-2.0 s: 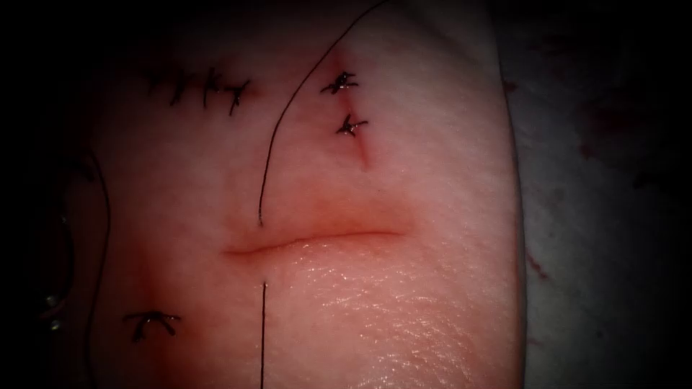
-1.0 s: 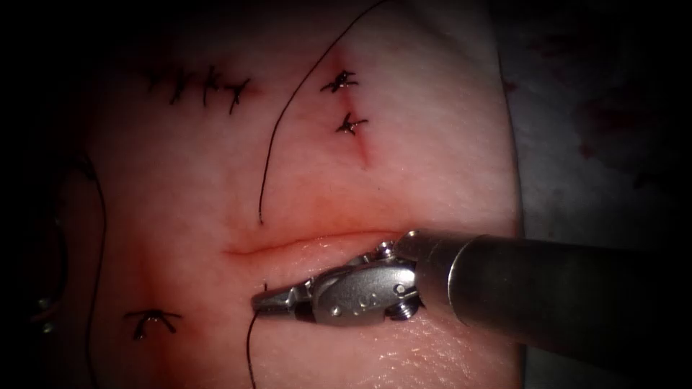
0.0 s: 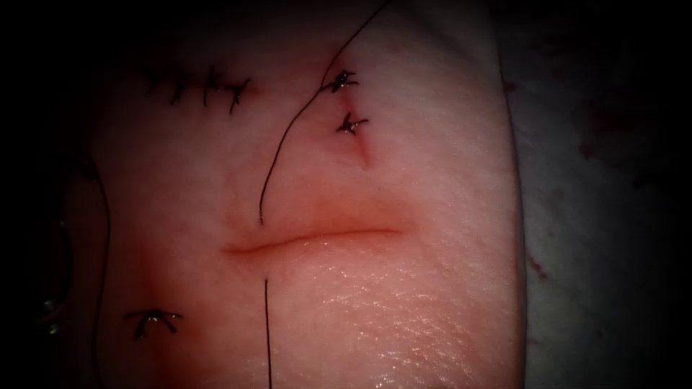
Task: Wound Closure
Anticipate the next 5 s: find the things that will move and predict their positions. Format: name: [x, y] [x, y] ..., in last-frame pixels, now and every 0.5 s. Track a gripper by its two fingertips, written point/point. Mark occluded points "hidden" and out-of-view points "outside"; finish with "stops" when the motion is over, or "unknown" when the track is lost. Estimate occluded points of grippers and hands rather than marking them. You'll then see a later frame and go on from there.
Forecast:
black suture thread: [261, 214] [260, 214] [260, 214] [262, 216] [261, 220] [261, 221] [261, 221] [261, 230] [264, 271] [265, 290] [265, 290]
right gripper: outside [243, 303]/[272, 346] [245, 315]/[258, 337] [264, 382]/[267, 383] outside [256, 330]/[288, 376] [249, 315]/[276, 358] [240, 296]/[262, 335] outside outside outside

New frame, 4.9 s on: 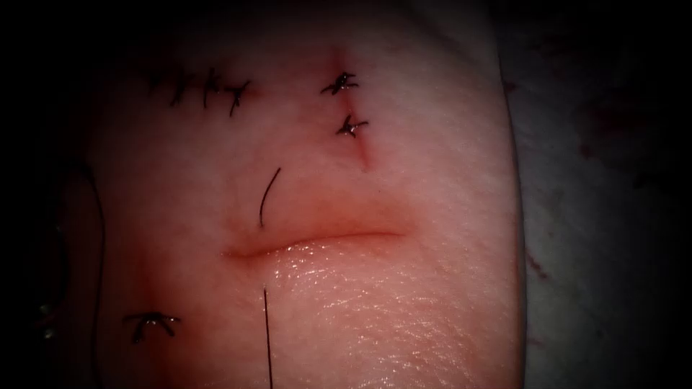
right gripper: outside [345, 384]/[364, 388] [311, 303]/[339, 296] [276, 223]/[313, 202] [250, 200]/[288, 181] [245, 189]/[265, 179] [244, 184]/[250, 179] [217, 172]/[223, 164] [237, 192]/[268, 158] [220, 184]/[251, 160] [232, 199]/[264, 176]

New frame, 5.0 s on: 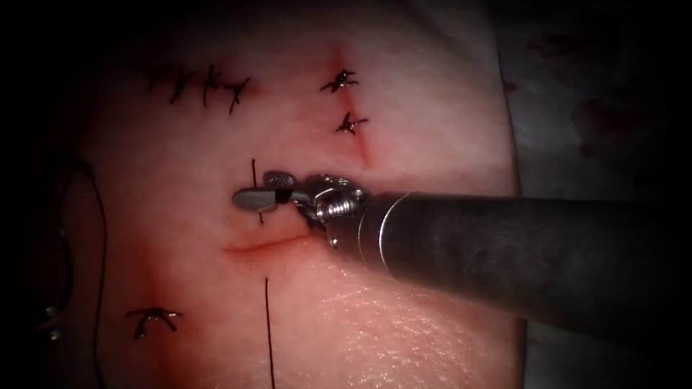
curved suture needle: [71, 269] [71, 268] [74, 259] [81, 244] [91, 225] [110, 185] [141, 143] [235, 163] stops
left gripper: [59, 322]/[59, 334] [59, 321]/[59, 333] [64, 314]/[64, 326] [72, 295]/[73, 309] [83, 267]/[85, 286] [109, 205]/[111, 222] [135, 152]/[143, 175] [156, 160]/[174, 207] [203, 230]/[209, 272] [250, 300]/[244, 337] [291, 359]/[278, 388]
right gripper: [232, 199]/[264, 176] [226, 198]/[256, 177] [232, 174]/[245, 163] [232, 160]/[237, 153] [227, 152]/[232, 145] [227, 153]/[236, 137] [241, 163]/[265, 114] [299, 183]/[319, 130] [317, 205]/[335, 152] [336, 227]/[351, 174] [350, 246]/[363, 193]

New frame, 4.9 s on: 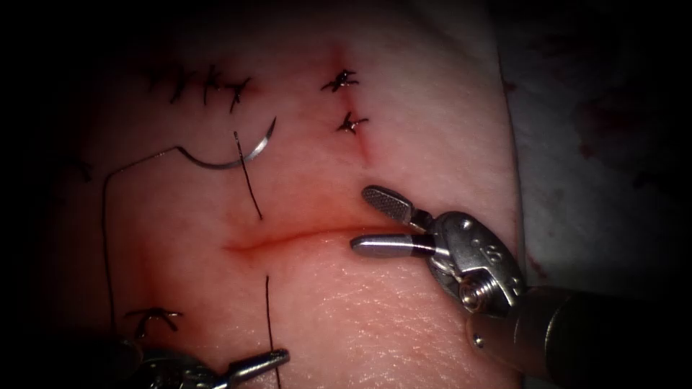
black suture thread: [267, 278] [267, 278] [265, 280] [264, 281] [262, 284] [259, 289] [262, 287] [270, 276] [262, 271] [254, 267] [246, 263]
left gripper: [288, 356]/[272, 388] [305, 373]/[299, 388] [297, 362]/[295, 371] [279, 343]/[277, 353] [274, 337]/[273, 347] [278, 327]/[270, 357] [288, 317]/[274, 375] [300, 314]/[288, 385] [290, 324]/[282, 369] [281, 334]/[277, 354] [272, 337]/[270, 347]
right gripper: [350, 244]/[363, 191] [347, 253]/[359, 201] [336, 284]/[343, 230] [291, 315]/[294, 255] [253, 328]/[254, 266] [238, 315]/[239, 279] [238, 289]/[239, 278] [250, 270]/[251, 256] [254, 279]/[255, 247] [259, 288]/[260, 239] [262, 276]/[269, 215]

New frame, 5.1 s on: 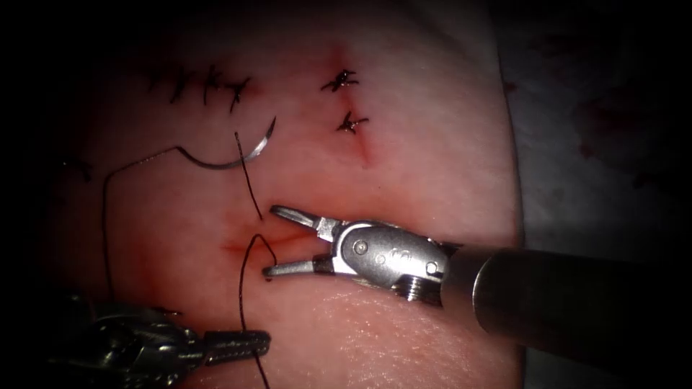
black suture thread: [244, 263] [250, 259] [248, 258] [256, 256] [265, 254] [272, 251] [277, 249] [222, 249] [177, 242] [148, 224] [129, 212]
left gripper: [270, 337]/[268, 347] [279, 327]/[277, 338] [276, 326]/[274, 337] [280, 302]/[271, 358] [284, 278]/[269, 379] [327, 313]/[302, 385] [360, 338]/[330, 388] [266, 325]/[254, 350] [193, 310]/[192, 320] [152, 292]/[151, 303] [149, 262]/[149, 274]
right gripper: [263, 271]/[271, 209] [238, 271]/[244, 202] [235, 268]/[242, 198] [240, 241]/[245, 200] [244, 214]/[248, 202] [248, 199]/[252, 188] [251, 190]/[255, 179] [256, 202]/[259, 192] [267, 209]/[271, 193] [287, 208]/[295, 179] [267, 207]/[270, 194]

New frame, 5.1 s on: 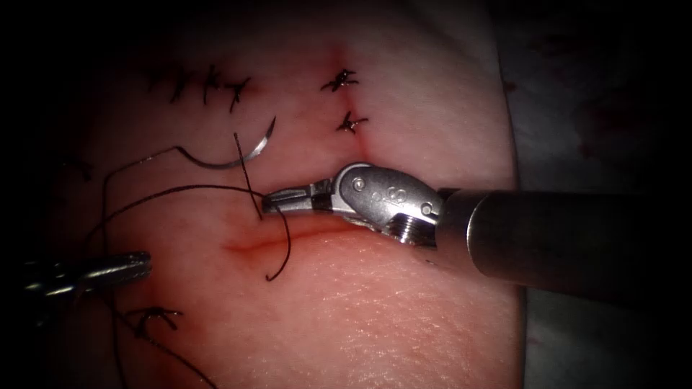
black suture thread: [125, 210] [140, 224] [173, 236] [208, 253] [214, 259] [192, 253] [185, 245] [195, 251] [211, 258] [219, 254] [224, 252]
left gripper: [149, 256]/[149, 268] [186, 249]/[186, 260] [226, 255]/[225, 264] [258, 276]/[256, 286] [250, 291]/[247, 302] [221, 245]/[219, 256] [220, 218]/[219, 229] [233, 227]/[232, 236] [253, 250]/[252, 257] [254, 241]/[253, 249] [254, 236]/[254, 244]
right gripper: [263, 206]/[264, 198] [224, 221]/[224, 211] [198, 224]/[200, 203] [179, 237]/[188, 178] [192, 242]/[203, 185] [214, 272]/[216, 231] [219, 291]/[215, 279] [202, 264]/[201, 253] [205, 229]/[208, 217] [205, 234]/[217, 208] [205, 238]/[223, 202]

